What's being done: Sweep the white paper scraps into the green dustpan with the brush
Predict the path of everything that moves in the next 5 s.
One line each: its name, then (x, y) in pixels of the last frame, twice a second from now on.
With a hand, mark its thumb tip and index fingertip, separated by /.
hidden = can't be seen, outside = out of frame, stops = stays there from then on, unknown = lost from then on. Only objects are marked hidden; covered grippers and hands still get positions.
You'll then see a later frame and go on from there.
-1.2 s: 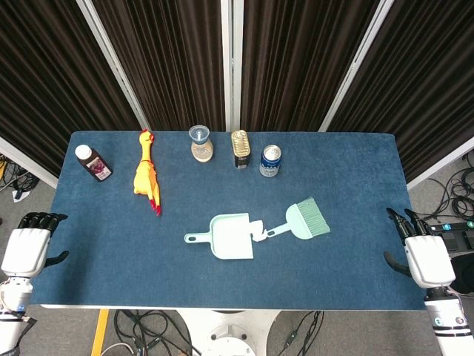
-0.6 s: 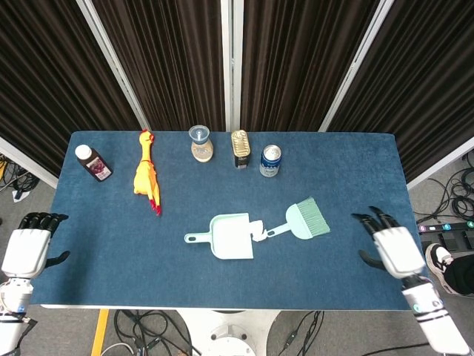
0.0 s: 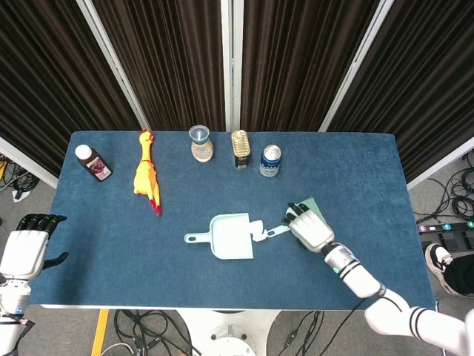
green hand brush: (303, 221) (303, 221) (303, 221) (302, 220) (308, 207) (319, 200) (325, 200) (328, 202) (328, 205) (316, 214) (286, 226)
green dustpan: (225, 237) (225, 237) (225, 237) (225, 237) (225, 237) (225, 237) (225, 237) (225, 237) (224, 236) (216, 237) (212, 238)
left robot hand: (68, 253)/(67, 218) (67, 255)/(66, 220) (67, 256)/(64, 221) (69, 255)/(68, 220) (106, 243)/(114, 210) (161, 248)/(170, 225) (182, 247)/(192, 227) (191, 246)/(199, 229) (194, 245)/(201, 229) (188, 247)/(194, 231) (183, 248)/(187, 232)
right robot hand: (295, 238)/(282, 220) (280, 234)/(270, 220) (276, 235)/(267, 222) (274, 234)/(266, 222) (292, 221)/(283, 203) (303, 207)/(298, 190) (309, 206)/(304, 190) (313, 207)/(308, 190) (314, 209)/(309, 192) (302, 216)/(299, 199) (274, 225)/(271, 210)

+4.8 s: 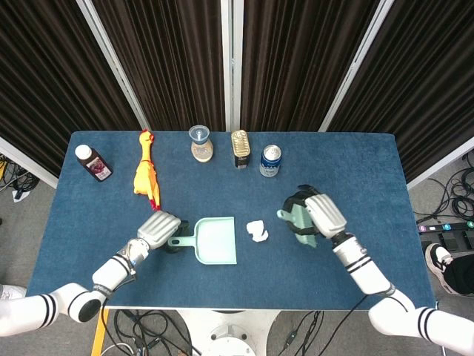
green hand brush: (301, 223) (263, 229) (256, 231) (258, 230) (249, 231) (229, 231) (238, 228) (266, 225) (293, 227) stops
green dustpan: (209, 240) (216, 234) (217, 234) (214, 250) (215, 242) (217, 240) (216, 241) (216, 243) stops
crumpled white paper: (258, 231) (256, 231) (248, 231) (251, 232) (239, 234) (220, 239) (215, 241) stops
left robot hand: (180, 249)/(185, 232) (187, 247)/(190, 231) (187, 248)/(192, 233) (184, 254)/(193, 239) (184, 249)/(191, 234) (187, 249)/(193, 233) (187, 249)/(194, 233) (182, 244)/(191, 225) (171, 236)/(184, 207) (132, 231)/(138, 198) (75, 236)/(72, 204)
right robot hand: (288, 224)/(284, 207) (253, 228)/(250, 214) (245, 229)/(242, 215) (248, 228)/(245, 215) (235, 232)/(232, 218) (215, 236)/(212, 223) (226, 232)/(222, 218) (253, 228)/(247, 214) (278, 232)/(269, 215) (294, 234)/(279, 205) (356, 233)/(354, 194)

